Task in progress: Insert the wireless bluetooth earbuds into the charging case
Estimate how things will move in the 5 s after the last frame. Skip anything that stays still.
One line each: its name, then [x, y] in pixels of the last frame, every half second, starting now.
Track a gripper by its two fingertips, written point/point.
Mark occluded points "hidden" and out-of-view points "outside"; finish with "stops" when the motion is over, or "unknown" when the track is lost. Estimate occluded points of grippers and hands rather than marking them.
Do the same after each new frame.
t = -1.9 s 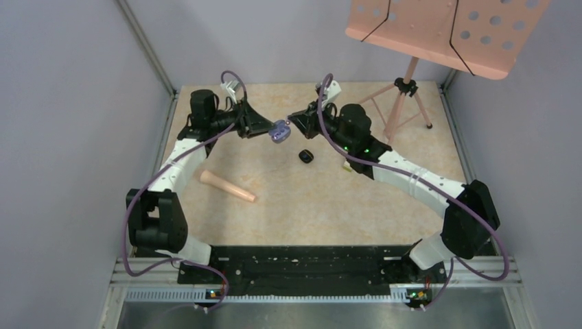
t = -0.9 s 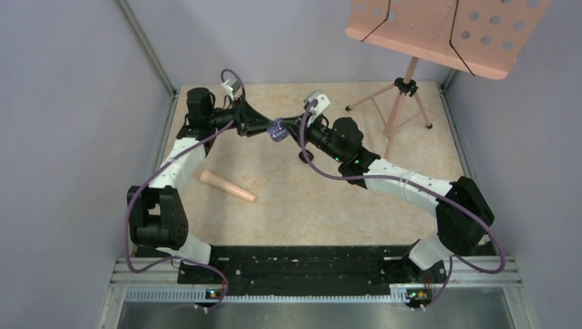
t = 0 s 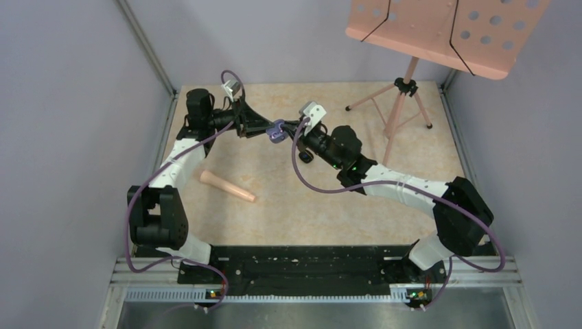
purple earbud charging case: [276, 132] [276, 133] [276, 134] [276, 134] [277, 133] [278, 134] [280, 138] [282, 143] [283, 145] stops
small purple earbud: [280, 127] hidden hidden hidden [281, 132] [282, 134] [283, 135] hidden [286, 149] stops
robot's left gripper: [273, 127]/[274, 124] [273, 128]/[274, 125] [273, 129]/[273, 126] [272, 129]/[273, 126] [272, 128]/[273, 125] [273, 131]/[273, 128] [275, 133]/[276, 131] [278, 138]/[279, 136] stops
robot's right gripper: [282, 123]/[283, 123] [282, 123]/[283, 122] [278, 123]/[280, 122] [281, 123]/[282, 122] [284, 125]/[285, 124] [288, 132]/[289, 130] [287, 133]/[288, 132] [285, 137]/[286, 136] [288, 140]/[288, 138] [288, 147]/[288, 144] [288, 155]/[289, 148]

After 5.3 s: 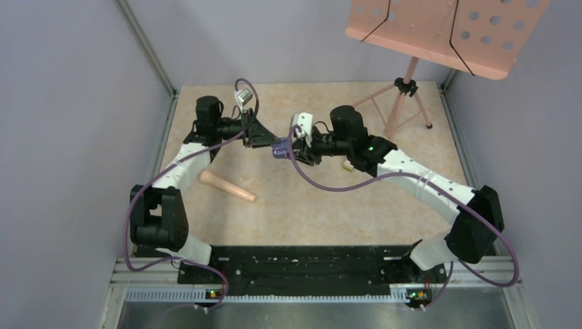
small purple earbud: [286, 151] [285, 150] [285, 149] hidden hidden hidden hidden [286, 162] stops
robot's left gripper: [279, 141]/[279, 139] [278, 141]/[279, 139] [275, 142]/[277, 139] [274, 142]/[277, 140] [274, 147]/[277, 146] [278, 151]/[279, 150] stops
robot's right gripper: [288, 156]/[290, 148] [291, 160]/[294, 149] [285, 149]/[288, 145] [281, 150]/[282, 149] [281, 155]/[281, 154] [281, 157]/[281, 157] stops

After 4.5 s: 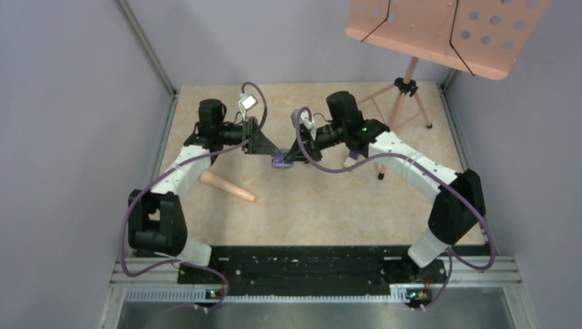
purple earbud charging case: [283, 159] [282, 158] [281, 157] [281, 158] [282, 157] [283, 155] [283, 152] [283, 149] [285, 150] [292, 168] [299, 174]
small purple earbud: [286, 163] [286, 161] [285, 160] [285, 160] [286, 159] [286, 157] [287, 154] [287, 151] [286, 148] hidden hidden
robot's left gripper: [281, 151]/[281, 151] [281, 151]/[280, 151] [281, 149]/[280, 149] [280, 150]/[280, 150] [280, 150]/[280, 149] [281, 148]/[280, 147] [281, 146]/[280, 146] [282, 139]/[282, 139] [281, 138]/[281, 138] [266, 139]/[271, 140] [243, 151]/[260, 147]
robot's right gripper: [285, 160]/[284, 160] [284, 160]/[284, 160] [284, 158]/[284, 156] [288, 160]/[287, 156] [290, 161]/[289, 150] [299, 166]/[301, 151] [291, 163]/[292, 151] [289, 154]/[289, 152] [288, 154]/[289, 151] [300, 179]/[301, 178] [301, 169]/[315, 157]

